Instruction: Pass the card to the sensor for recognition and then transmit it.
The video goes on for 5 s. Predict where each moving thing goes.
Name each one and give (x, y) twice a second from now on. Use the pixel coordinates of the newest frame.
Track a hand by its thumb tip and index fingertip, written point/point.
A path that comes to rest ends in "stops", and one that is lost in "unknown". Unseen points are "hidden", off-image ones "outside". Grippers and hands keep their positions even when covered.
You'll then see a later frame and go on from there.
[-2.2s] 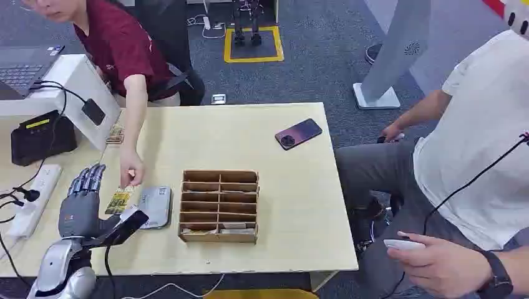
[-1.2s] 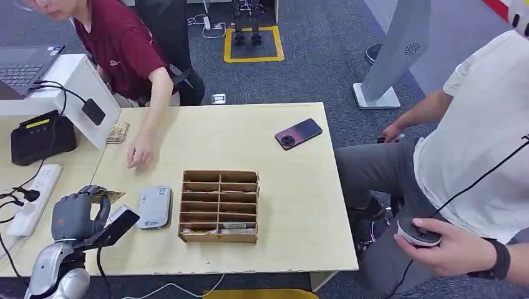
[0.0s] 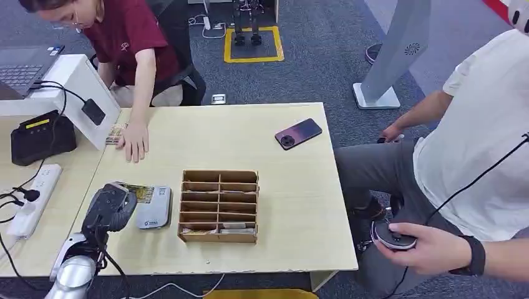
yellow patterned card: (136, 192) (136, 191) (133, 192) (131, 198) (128, 202) (124, 205) (126, 201) (136, 187) (93, 137) (78, 117) (82, 113)
gray card reader: (154, 207) (154, 207) (154, 207) (154, 207) (159, 206) (163, 205) (169, 203) (176, 200) stops
white VR controller: (397, 239) (383, 243) (377, 252) (378, 254) (381, 247) (384, 240) (400, 223) (436, 192) (393, 171) (370, 163) (359, 157)
left robot hand: (131, 195)/(122, 186) (131, 193)/(122, 185) (130, 194)/(122, 187) (129, 200)/(121, 193) (127, 204)/(120, 196) (125, 208)/(119, 199) (126, 204)/(120, 195) (131, 189)/(123, 180) (91, 140)/(77, 133) (77, 120)/(71, 111) (82, 116)/(76, 104)
right hand of person in red: (117, 148)/(128, 161) (115, 149)/(126, 164) (117, 150)/(126, 164) (122, 152)/(127, 164) (122, 151)/(128, 163) (122, 150)/(128, 163) (125, 149)/(131, 161) (131, 148)/(140, 157) (108, 119)/(121, 130) (84, 101)/(91, 118) (82, 103)/(83, 114)
right operator hand with watch: (389, 226)/(374, 241) (374, 231)/(363, 248) (368, 241)/(359, 258) (369, 244)/(360, 260) (372, 236)/(361, 252) (376, 228)/(363, 244) (395, 209)/(377, 225) (437, 174)/(407, 190) (402, 158)/(373, 165) (381, 154)/(351, 155) (369, 148)/(338, 149)

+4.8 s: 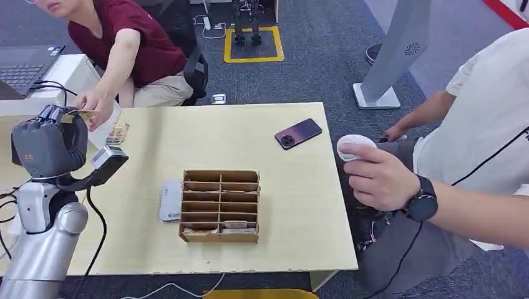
yellow patterned card: (78, 116) (88, 108) (101, 114) (113, 120) (117, 128) (116, 131) (115, 134) (115, 135) (116, 133) stops
white VR controller: (360, 156) (358, 158) (425, 147) (493, 145) (490, 154) (468, 162) (457, 169) (454, 172) (450, 174) (447, 175) (444, 175)
left robot hand: (79, 118)/(73, 109) (88, 113)/(81, 98) (112, 125)/(79, 74) (134, 170)/(126, 111) (168, 213)/(171, 158) (184, 238)/(196, 187) (189, 245)/(205, 200) (186, 246)/(204, 201) (184, 248)/(203, 203) (184, 252)/(203, 207) (184, 258)/(205, 213)
right hand of person in red: (81, 105)/(82, 116) (85, 101)/(85, 110) (97, 105)/(92, 115) (115, 108)/(114, 115) (121, 114)/(120, 121) (120, 117)/(118, 125) (114, 123)/(115, 130) (105, 140)/(115, 142) stops
right operator hand with watch: (369, 147)/(339, 148) (367, 149)/(336, 151) (431, 139)/(400, 136) (496, 135)/(468, 132) (497, 143)/(470, 140) (476, 152)/(448, 152) (464, 160)/(437, 161) (462, 162)/(433, 163) (458, 163)/(430, 165) (454, 164)/(427, 166) (451, 164)/(423, 166)

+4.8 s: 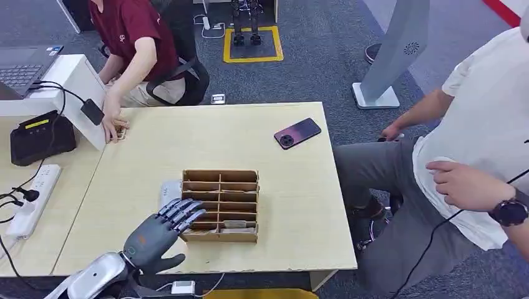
yellow patterned card: (117, 132) (119, 131) (122, 130) (123, 130) (121, 129) hidden (114, 119) (115, 121) (114, 127) stops
small stack of cards: (117, 132) (119, 131) (122, 130) (123, 130) (121, 129) hidden (114, 119) (115, 121) (114, 128) (115, 130) (114, 126)
white VR controller: (446, 174) (441, 175) (436, 179) (435, 181) (435, 183) (436, 184) (437, 185) (437, 185) (438, 185) (438, 185) (455, 172)
left robot hand: (184, 257)/(204, 211) (185, 260)/(206, 215) (188, 259)/(207, 215) (187, 259)/(206, 214) (188, 260)/(206, 215) (189, 261)/(207, 216) (189, 261)/(207, 216) (189, 262)/(207, 216) (189, 262)/(207, 216) (190, 259)/(207, 216) (191, 252)/(202, 231)
right hand of person in red: (107, 141)/(116, 140) (110, 140)/(117, 139) (113, 138)/(122, 136) (115, 137)/(125, 137) (110, 135)/(123, 135) (103, 127)/(116, 129) (104, 116)/(110, 122) (105, 111)/(109, 118) (115, 116)/(114, 126) stops
left hand of person in red: outside outside (136, 102)/(132, 107) (141, 94)/(136, 101) (145, 87)/(140, 96) (146, 85)/(141, 95) (147, 87)/(141, 95) outside (139, 86)/(136, 96) stops
right operator hand with watch: (453, 164)/(426, 165) (448, 165)/(420, 167) (443, 169)/(416, 172) (442, 171)/(415, 173) (443, 173)/(416, 176) (444, 175)/(417, 178) (444, 176)/(418, 179) (446, 177)/(419, 180) (446, 177)/(420, 180) (446, 177)/(420, 180) (462, 164)/(434, 167)

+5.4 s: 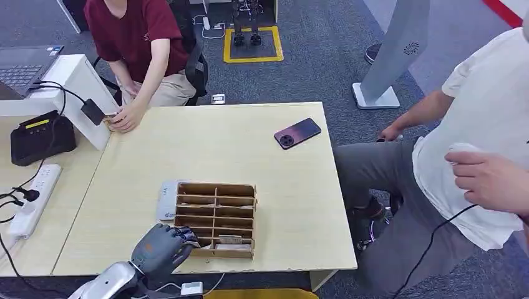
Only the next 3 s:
yellow patterned card: (113, 121) (114, 121) (114, 128) (114, 134) stops
yellow patterned card: (195, 245) (188, 242) (130, 180) (78, 123) (50, 84) (67, 89) (76, 100)
small stack of cards: (113, 122) (114, 121) (114, 129) (114, 135) stops
white VR controller: (468, 161) hidden hidden (416, 172) (378, 199) (376, 203) (415, 238)
left robot hand: (191, 247)/(198, 243) (187, 244)/(191, 236) (126, 182)/(133, 173) (73, 124)/(81, 114) (49, 86)/(51, 72) (68, 92)/(68, 79) (78, 104)/(77, 91)
right hand of person in red: (113, 118)/(111, 126) (112, 119)/(111, 126) (111, 124)/(118, 136) (106, 122)/(120, 138) (85, 94)/(102, 113) (80, 96)/(84, 108) (84, 101)/(85, 113)
right operator hand with watch: (475, 154)/(446, 156) outside outside (432, 157)/(400, 173) (390, 183)/(359, 202) (388, 186)/(353, 202) (421, 218)/(391, 240)

